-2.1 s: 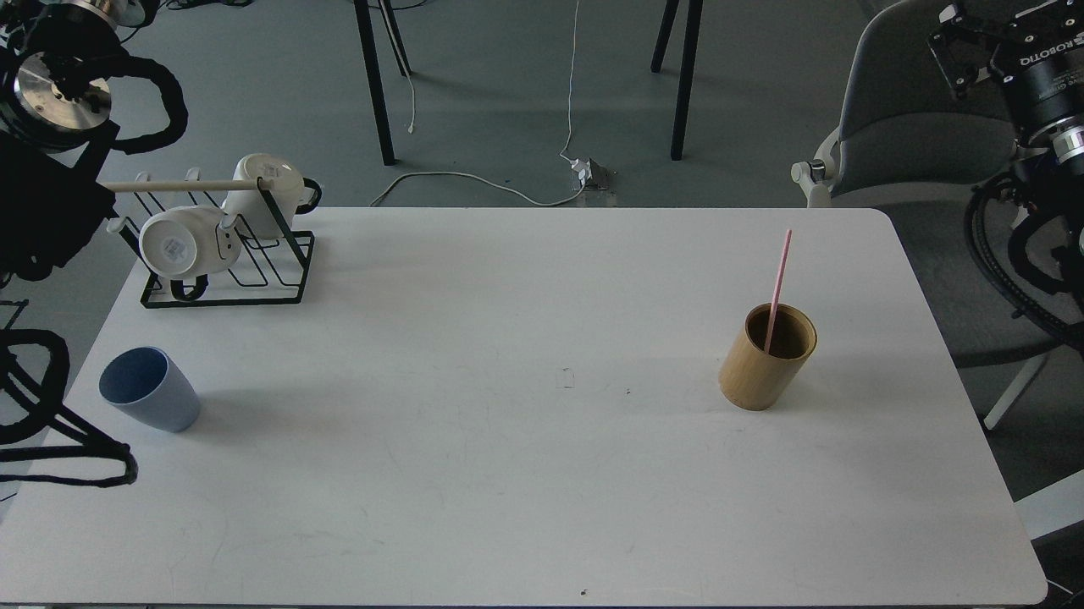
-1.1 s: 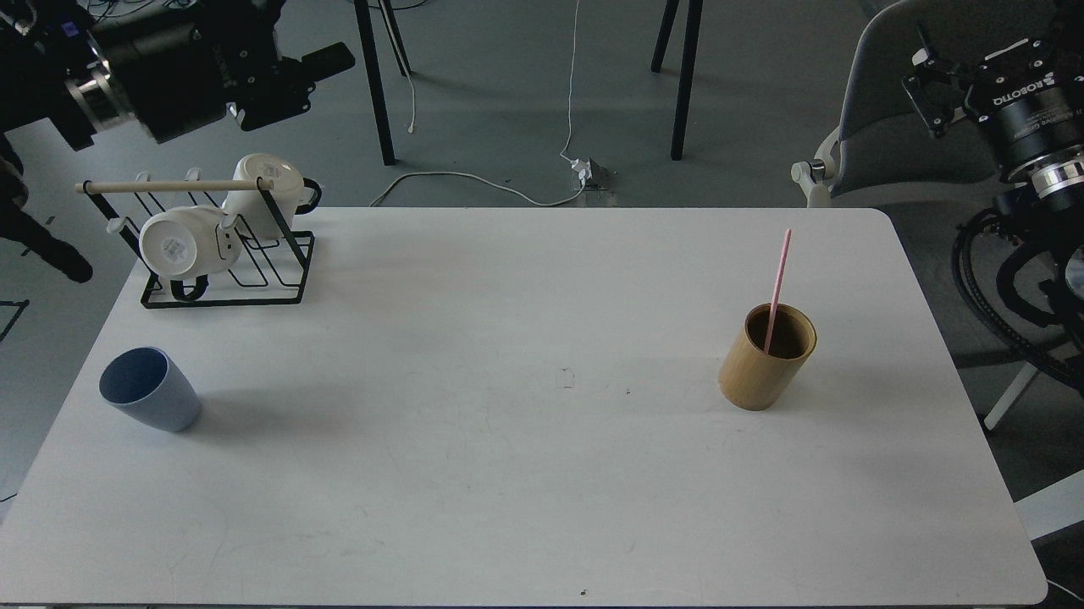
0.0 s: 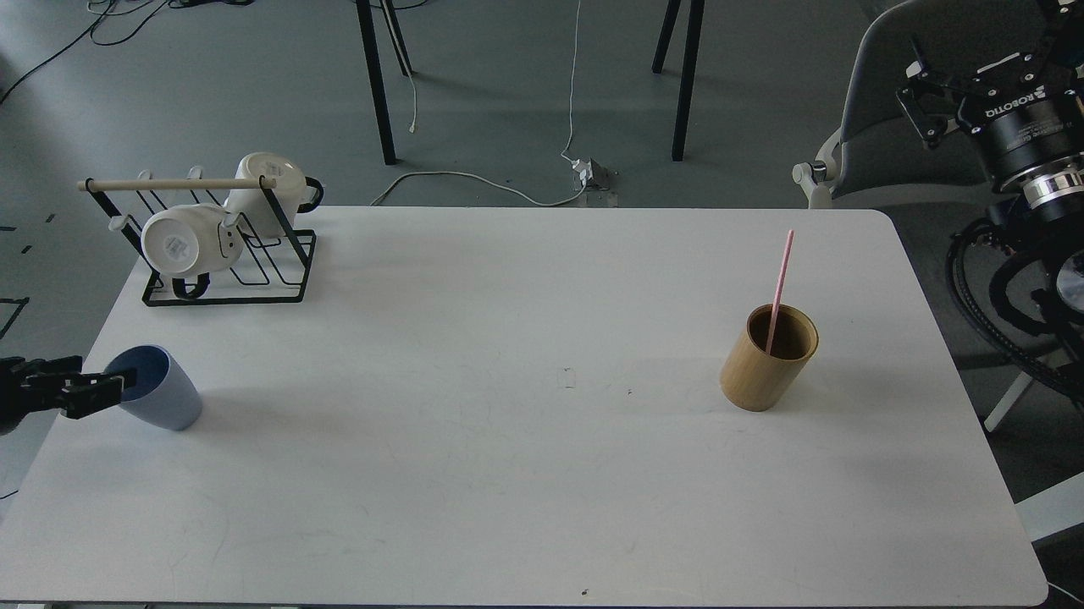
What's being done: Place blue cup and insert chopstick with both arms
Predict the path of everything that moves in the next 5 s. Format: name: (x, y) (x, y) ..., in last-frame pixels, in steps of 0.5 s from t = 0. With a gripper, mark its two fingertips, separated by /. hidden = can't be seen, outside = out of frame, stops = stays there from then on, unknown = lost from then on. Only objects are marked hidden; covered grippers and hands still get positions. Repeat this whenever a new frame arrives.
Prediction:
blue cup: (154, 387) (137, 387) (146, 376) (180, 340) (399, 333) (565, 362) (581, 367) (585, 371) (579, 379) stops
robot's left gripper: (120, 374)/(71, 366) (81, 364)/(72, 364) (89, 352)/(88, 352) (117, 296)/(116, 296) (353, 274)/(352, 273) (554, 310)/(553, 308) (573, 319)/(572, 316) (579, 326)/(576, 322) (595, 339)/(570, 303) (606, 65)/(571, 108) outside
robot's right gripper: outside/(918, 34) outside/(921, 32) outside/(921, 34) outside/(922, 36) outside/(931, 33) outside/(960, 31) outside/(964, 33) outside/(957, 37) outside/(963, 35) outside/(988, 8) outside/(908, 39)

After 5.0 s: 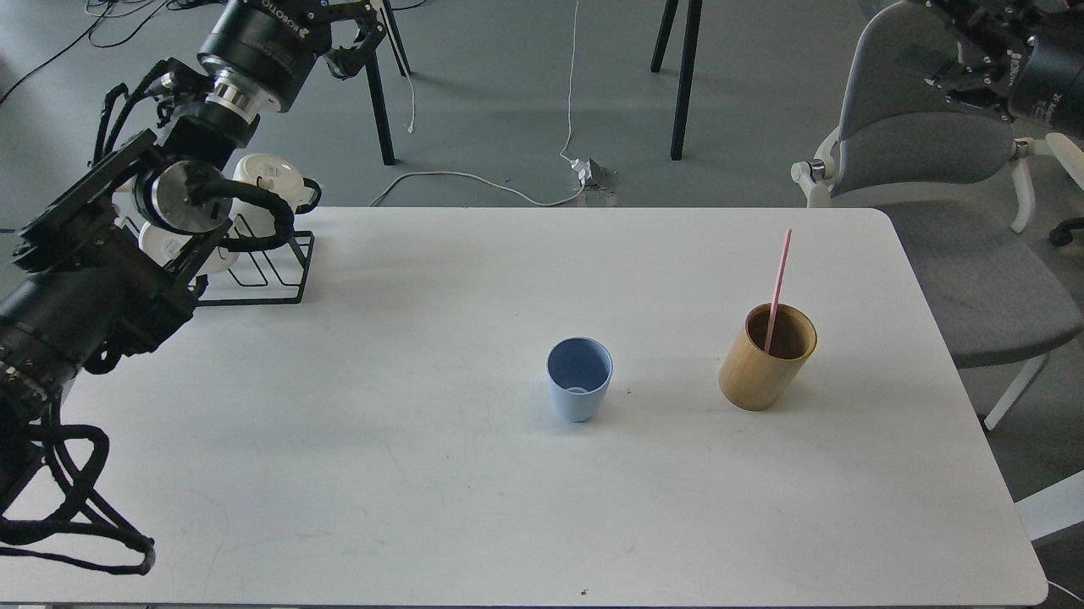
pink chopstick: (774, 311) (774, 311) (774, 311) (764, 312) (764, 313) (764, 313) (766, 310) (786, 271) (797, 157) (617, 232) (586, 308)
robot's left gripper: outside outside/(274, 27) outside/(277, 26) outside/(274, 25) outside/(271, 23) outside/(270, 27) outside/(268, 28) outside/(265, 26) outside/(254, 23) outside/(251, 19) outside/(242, 16)
robot's right gripper: outside/(908, 40) (817, 192)/(881, 191) (792, 275)/(829, 273) (757, 279)/(791, 276) (765, 280)/(800, 276) (745, 286)/(778, 282) (754, 280)/(755, 280) (782, 259)/(782, 259) (799, 89)/(800, 89) (591, 209)/(591, 209) (576, 271)/(579, 270)

